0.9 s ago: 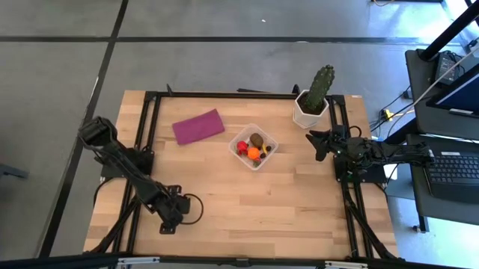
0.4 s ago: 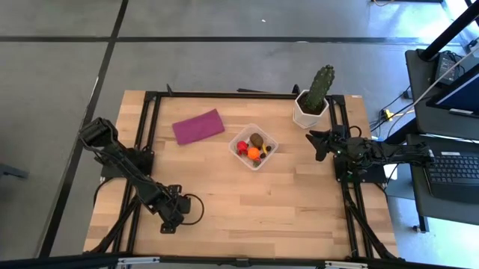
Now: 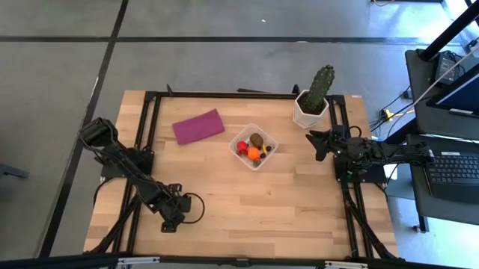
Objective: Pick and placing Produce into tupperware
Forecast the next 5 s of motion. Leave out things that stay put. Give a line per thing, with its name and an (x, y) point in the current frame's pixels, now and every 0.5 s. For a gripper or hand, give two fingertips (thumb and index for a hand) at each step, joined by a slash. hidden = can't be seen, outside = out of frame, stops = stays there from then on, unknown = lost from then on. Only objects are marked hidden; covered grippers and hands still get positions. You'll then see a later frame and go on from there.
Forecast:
robot's left gripper: (181, 211)/(180, 217) (202, 208)/(201, 213) (255, 147)/(255, 153) (250, 122)/(252, 127) (247, 134)/(249, 139) (252, 128)/(254, 134) (252, 102)/(254, 109) (216, 89)/(217, 96) (188, 113)/(190, 118) (177, 111)/(179, 113) (182, 120)/(183, 121)
robot's right gripper: (306, 135)/(310, 131) (306, 135)/(310, 131) (306, 135)/(310, 131) (306, 135)/(310, 131) (306, 135)/(310, 131) (306, 136)/(310, 132) (306, 135)/(310, 131) (308, 130)/(311, 125) (311, 123)/(315, 118) (317, 114)/(323, 109) (313, 116)/(319, 111)

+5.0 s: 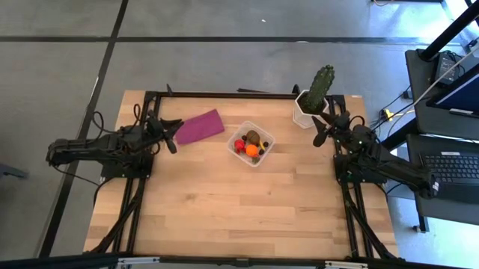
human hand: outside outside outside outside outside outside outside outside outside (469, 220)/(460, 211) (453, 203)/(443, 194)

